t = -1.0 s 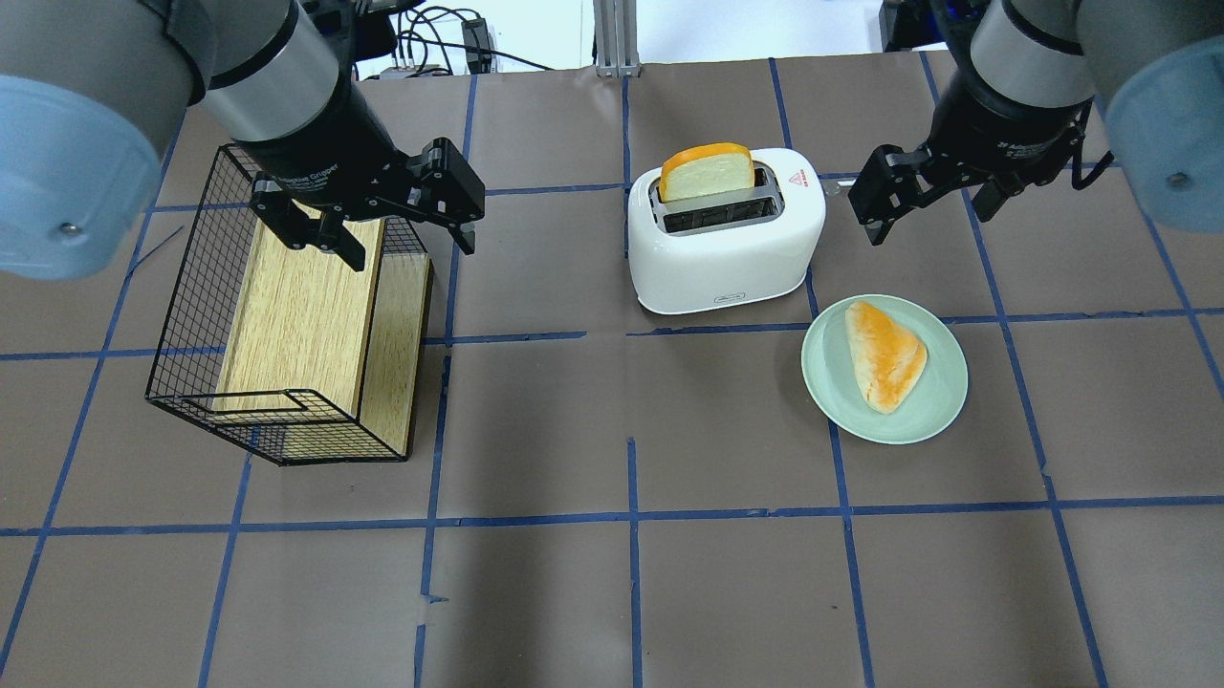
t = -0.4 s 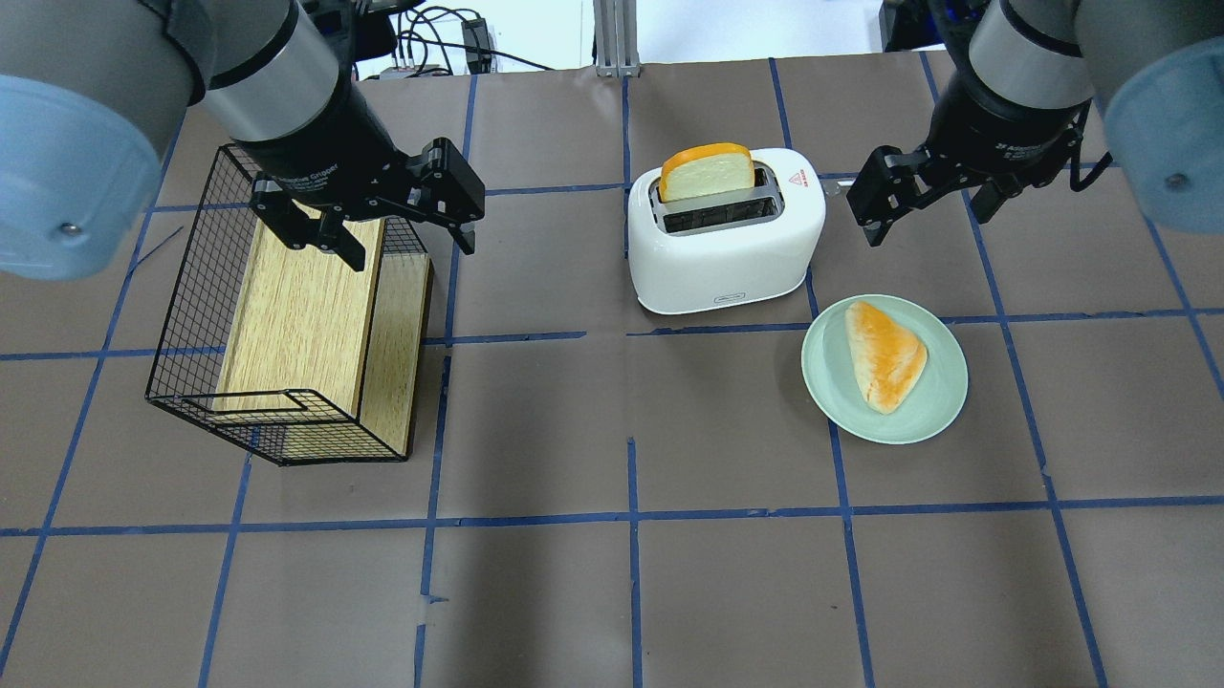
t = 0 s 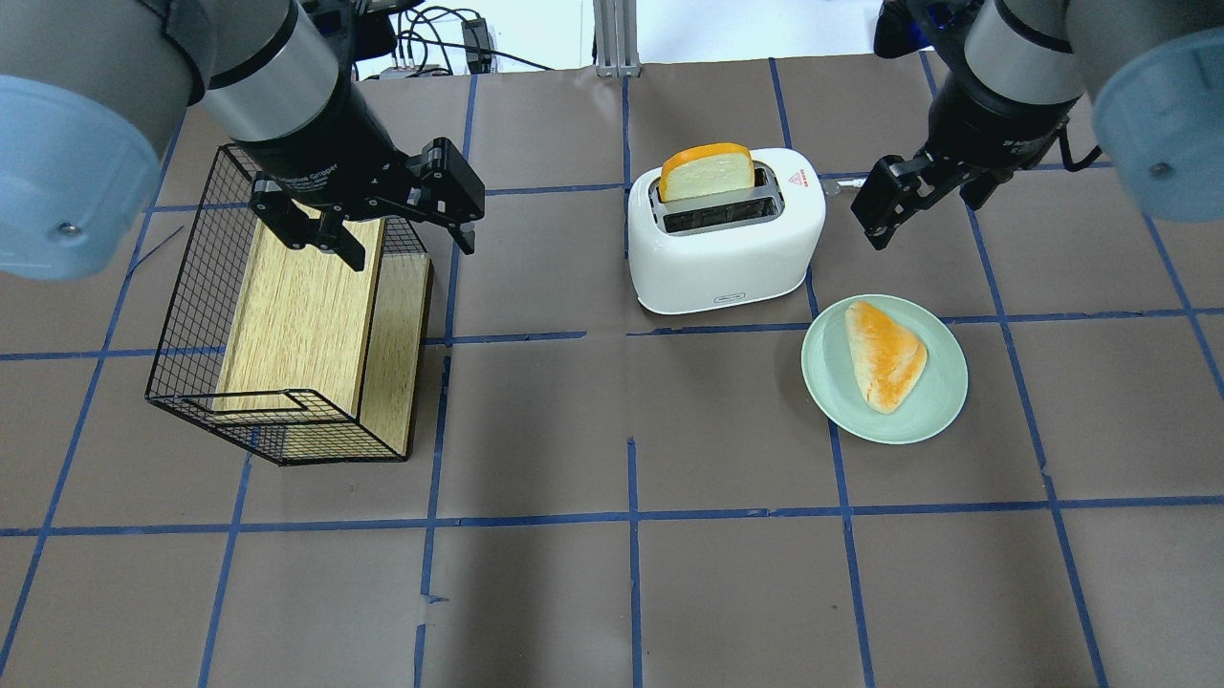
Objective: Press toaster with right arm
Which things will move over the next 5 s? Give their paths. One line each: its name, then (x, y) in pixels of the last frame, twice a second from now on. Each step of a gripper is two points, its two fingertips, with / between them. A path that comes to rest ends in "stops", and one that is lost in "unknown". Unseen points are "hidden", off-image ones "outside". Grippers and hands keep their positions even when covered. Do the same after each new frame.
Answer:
robot's right gripper: (874, 239)/(965, 208) (878, 218)/(909, 155) (866, 200)/(867, 185) (850, 192)/(850, 192) (841, 187)/(841, 187) (827, 188)/(827, 187) (830, 194)/(830, 194) (835, 200)/(835, 199) (834, 207)/(834, 207) stops

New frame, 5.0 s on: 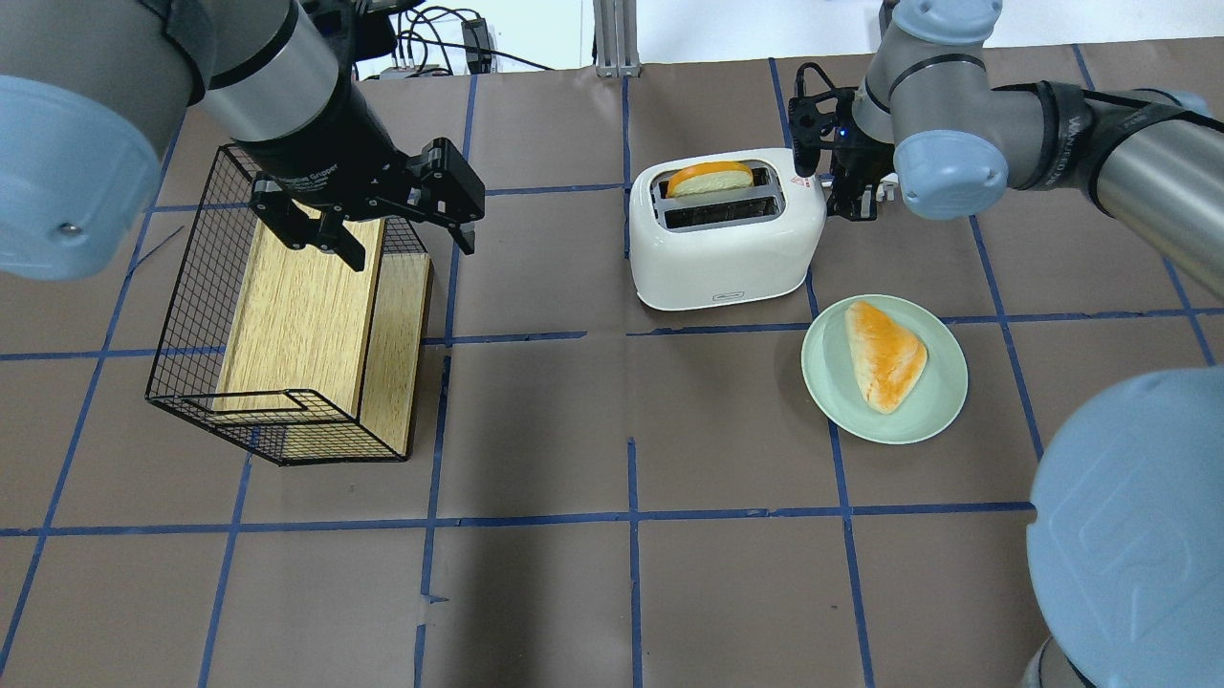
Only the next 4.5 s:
robot's right gripper: (834, 210)/(833, 210) (833, 216)/(833, 216) (832, 218)/(832, 218) (838, 204)/(837, 191) (857, 216)/(882, 152) (895, 249)/(977, 207) (897, 271)/(997, 248) (881, 271)/(984, 257) stops

